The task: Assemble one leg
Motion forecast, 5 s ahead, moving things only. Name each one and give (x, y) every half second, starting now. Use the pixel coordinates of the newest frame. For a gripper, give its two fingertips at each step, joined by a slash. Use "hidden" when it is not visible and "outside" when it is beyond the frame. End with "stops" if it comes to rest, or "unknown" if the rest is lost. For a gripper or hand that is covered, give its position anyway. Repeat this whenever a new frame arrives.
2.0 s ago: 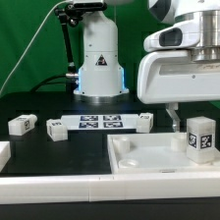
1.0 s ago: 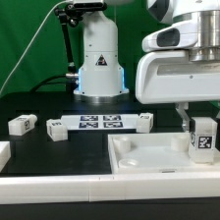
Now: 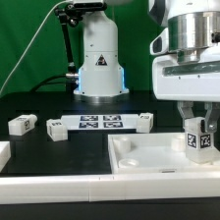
white square tabletop: (158, 155) (156, 154) (155, 153) (154, 153) (153, 153) (155, 152) stops
gripper: (194, 128)/(206, 130) (180, 128)/(216, 130) (180, 129)/outside (180, 131)/(216, 129) (190, 130)/(207, 129) (189, 130)/(208, 131) (190, 129)/(203, 132) (190, 129)/(201, 132) (181, 129)/(216, 133) (179, 130)/outside (179, 130)/(218, 130)

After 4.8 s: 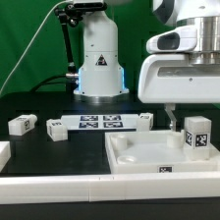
white table leg with tags: (197, 139) (197, 139) (198, 139) (197, 139) (195, 139) (195, 140) (195, 140) (195, 140) (195, 140) (195, 140) (191, 140)
gripper: (181, 130)/outside (187, 130)/(212, 130) (189, 130)/(208, 131) (189, 129)/(205, 131) (191, 129)/(198, 132) (191, 130)/(195, 133) (189, 128)/(197, 135) (184, 128)/(202, 135) (177, 129)/(214, 133) (173, 131)/(215, 132) (183, 131)/(202, 132)

